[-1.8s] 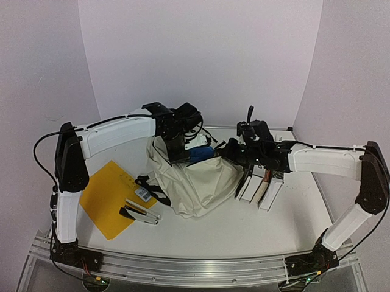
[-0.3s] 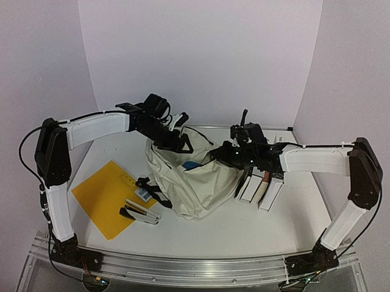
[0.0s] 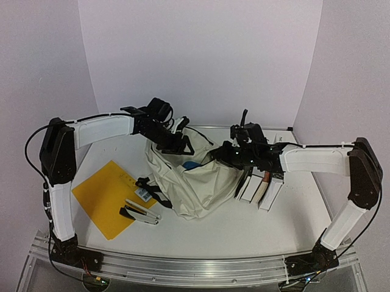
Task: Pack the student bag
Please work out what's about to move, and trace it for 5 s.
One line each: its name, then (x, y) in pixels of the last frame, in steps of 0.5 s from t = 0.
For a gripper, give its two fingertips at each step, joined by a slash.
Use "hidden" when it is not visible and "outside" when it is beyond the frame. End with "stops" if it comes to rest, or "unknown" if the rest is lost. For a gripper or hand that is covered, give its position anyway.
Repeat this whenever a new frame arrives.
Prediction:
cream backpack: (190, 176) (190, 176) (190, 178) (196, 180) (195, 181) (193, 178) (193, 178) (186, 175) (179, 172) (173, 169) (171, 167)
blue pencil case: (193, 167) (193, 168) (196, 171) (204, 174) (203, 173) (202, 172) (202, 172) hidden hidden hidden hidden
black book: (245, 175) (245, 175) (245, 175) (249, 176) (253, 176) (255, 176) (255, 176) (247, 176) (240, 175) (232, 174) (231, 174)
grey Decorate book: (254, 176) (254, 176) (254, 176) (258, 177) (265, 178) (269, 178) (269, 178) (267, 178) stops
orange paperback book: (264, 181) (264, 181) (264, 181) (267, 182) (274, 183) (277, 185) stops
white palm-leaf book: (273, 176) (273, 176) (273, 176) (279, 177) (296, 185) (312, 192) stops
left gripper: (191, 155)/(194, 153) (192, 162)/(195, 160) (196, 168)/(199, 166) (201, 173)/(204, 172) (198, 164)/(201, 162) (167, 139)/(175, 136) (154, 153)/(163, 150) (146, 154)/(155, 151) (139, 156)/(147, 152) (132, 157)/(139, 153) (126, 156)/(134, 151)
right gripper: (210, 154)/(211, 151) (210, 154)/(210, 152) (210, 155)/(210, 153) (211, 156)/(212, 153) (209, 155)/(210, 152) (208, 155)/(208, 152) (208, 155)/(208, 152) (201, 151)/(200, 149) (193, 148)/(192, 145) (186, 145)/(183, 142) (172, 166)/(172, 160)

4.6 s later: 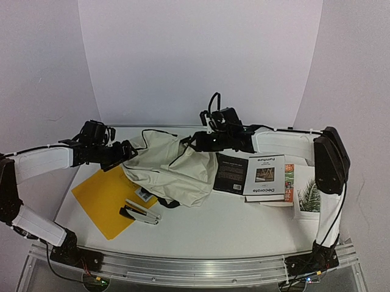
white and black stapler: (140, 213) (140, 213) (140, 213) (140, 213) (143, 203) (151, 177) (170, 134) (172, 117) (174, 116) (174, 119) (177, 123)
left gripper: (131, 158)/(138, 153) (125, 156)/(133, 151) (118, 154)/(129, 148) (115, 153)/(127, 147) (118, 146)/(128, 141) (124, 130)/(127, 127) (154, 120)/(157, 118) (160, 113)/(161, 110) (171, 109)/(173, 108) (172, 106)/(174, 106) (176, 108)/(178, 109)
right gripper: (185, 145)/(182, 141) (168, 174)/(169, 167) (151, 203)/(156, 194) (142, 221)/(148, 210) (146, 210)/(150, 204) (153, 186)/(157, 182) (169, 144)/(171, 142) (173, 128)/(176, 127) (175, 128)/(179, 127) (175, 130)/(178, 128) (177, 135)/(180, 133)

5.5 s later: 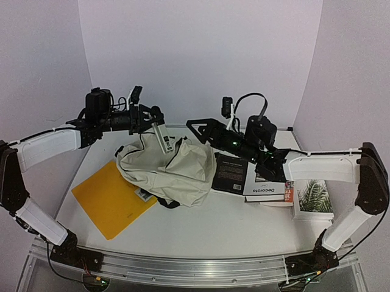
cream backpack: (167, 168) (167, 168) (167, 168) (167, 168) (167, 172) (168, 181) (170, 183) stops
white and black stapler: (161, 130) (142, 136) (144, 149) (143, 150) (148, 152) (158, 153) (167, 158) (171, 167) (173, 170) stops
left gripper: (160, 116)/(163, 114) (139, 124)/(143, 122) (139, 135)/(144, 134) (139, 136)/(144, 135) (143, 139)/(148, 138) (153, 141)/(158, 140) (164, 145)/(169, 144) (171, 154)/(175, 152) (175, 157)/(178, 155) (178, 162)/(181, 159) (178, 157)/(181, 156)
right gripper: (186, 124)/(188, 121) (181, 141)/(183, 137) (173, 153)/(177, 147) (177, 156)/(179, 149) (176, 156)/(178, 153) (174, 155)/(175, 152) (175, 154)/(176, 152) (176, 153)/(177, 151) stops

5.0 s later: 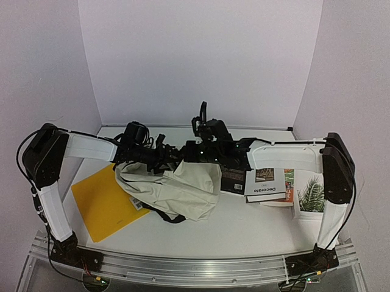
cream backpack: (172, 184) (178, 181) stops
white and black stapler: (173, 170) (182, 168) (184, 169) (184, 169) (184, 170) (185, 170) hidden hidden hidden hidden hidden
black book: (232, 174) (235, 170) stops
left gripper: (178, 157)/(181, 155) (184, 163)/(187, 161) (186, 165)/(190, 164) (185, 162)/(188, 159) (182, 161)/(185, 159) (184, 162)/(186, 160) (193, 167)/(196, 165) (193, 167)/(196, 165) (187, 164)/(189, 163) (188, 171)/(191, 170) (184, 178)/(187, 176)
right gripper: (178, 154)/(179, 151) (181, 153)/(182, 150) (182, 154)/(182, 151) (185, 155)/(185, 153) (185, 156)/(185, 154) (185, 156)/(185, 154) (187, 157)/(187, 154) (189, 163)/(190, 161) (192, 176)/(193, 173) (194, 181)/(195, 179) (195, 181)/(195, 179)

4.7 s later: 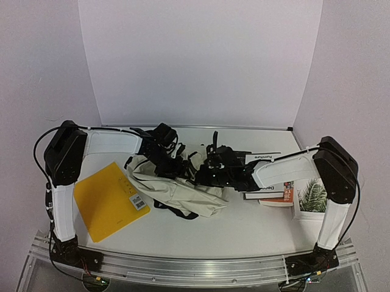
cream backpack: (179, 181) (178, 181) (178, 181) (179, 181) (177, 182) (175, 183) (174, 186) (173, 188) stops
left gripper: (192, 179)/(194, 177) (176, 178)/(181, 176) (165, 171)/(170, 169) (162, 158)/(168, 156) (152, 161)/(157, 160) (139, 162)/(143, 161) (139, 158)/(146, 156) (139, 154)/(149, 150) (137, 154)/(149, 151) (131, 168)/(140, 166) (127, 176)/(131, 174)
right gripper: (194, 181)/(195, 179) (195, 181)/(195, 179) (195, 180)/(196, 178) (195, 177)/(196, 174) (195, 176)/(196, 173) (192, 177)/(192, 174) (185, 179)/(184, 175) (177, 181)/(176, 176) (172, 184)/(169, 177) (175, 186)/(170, 178) (177, 187)/(171, 177)

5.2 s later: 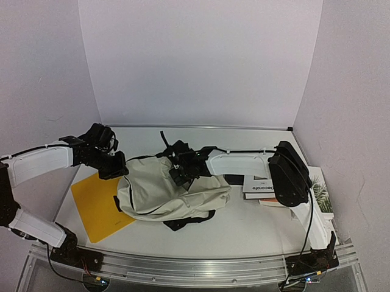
left gripper: (127, 175)/(129, 173) (124, 171)/(126, 170) (122, 164)/(129, 161) (136, 150)/(146, 148) (147, 142)/(159, 140) (149, 150)/(161, 149) (150, 157)/(160, 156) (154, 158)/(158, 157) (155, 159)/(157, 157) stops
right gripper: (179, 186)/(172, 176) (179, 180)/(174, 170) (177, 171)/(172, 159) (178, 159)/(177, 151) (178, 151)/(180, 146) (174, 154)/(176, 150) (169, 158)/(171, 154) (167, 158)/(168, 156) (165, 158)/(166, 156) (166, 159)/(167, 157) (170, 165)/(171, 163)

